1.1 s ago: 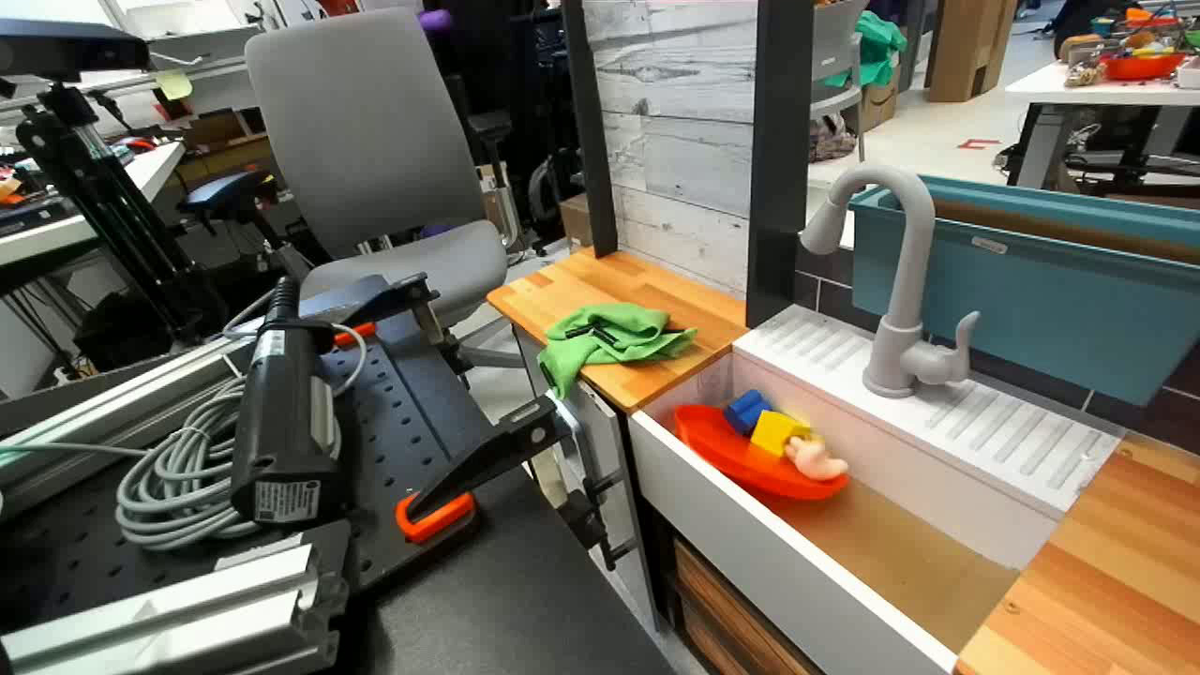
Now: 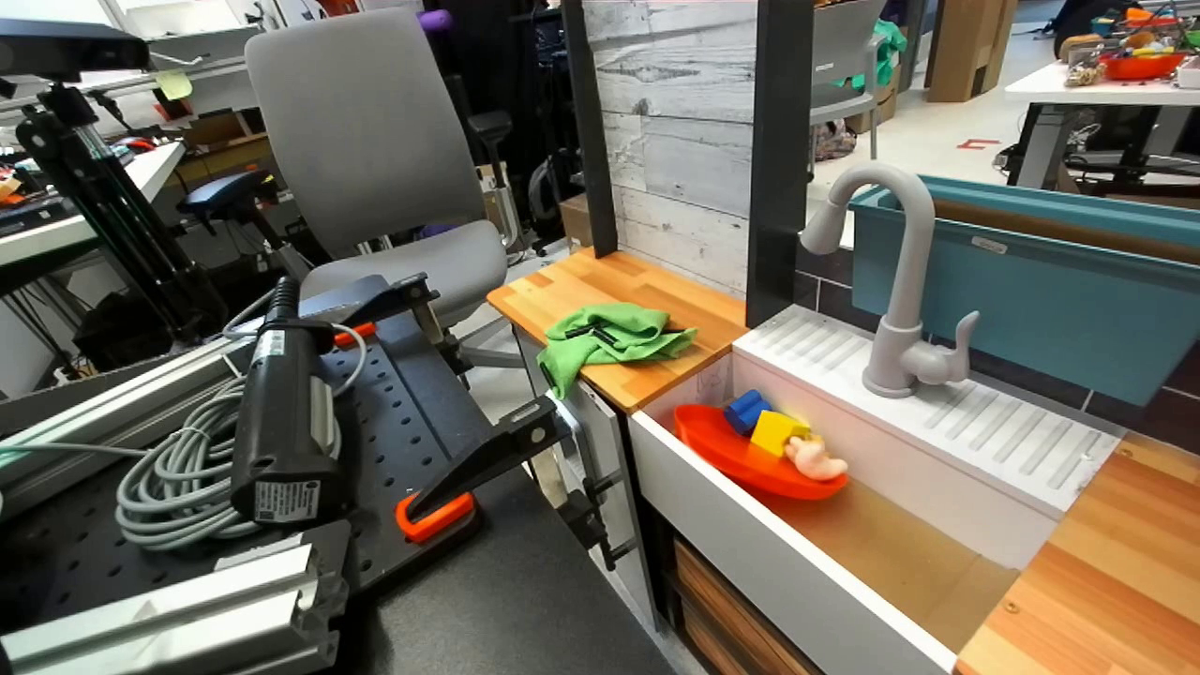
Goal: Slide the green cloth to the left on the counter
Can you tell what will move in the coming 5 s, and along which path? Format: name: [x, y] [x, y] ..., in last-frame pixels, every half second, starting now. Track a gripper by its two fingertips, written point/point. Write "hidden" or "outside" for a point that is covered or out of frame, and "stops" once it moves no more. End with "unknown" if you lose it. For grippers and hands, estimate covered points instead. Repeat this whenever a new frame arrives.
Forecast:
green cloth: [611, 337] [611, 337] [611, 337] [611, 338] [611, 339] [607, 338] [594, 315] [579, 302] [560, 294] [550, 289] [547, 284]
gripper: outside [549, 91]/[512, 76] [595, 235]/[562, 212] [632, 308]/[601, 280] [637, 352]/[609, 323] [642, 358]/[612, 332] [630, 333]/[598, 313] [615, 325]/[582, 309] [596, 311]/[563, 299] [586, 306]/[554, 295] [576, 273]/[543, 263]

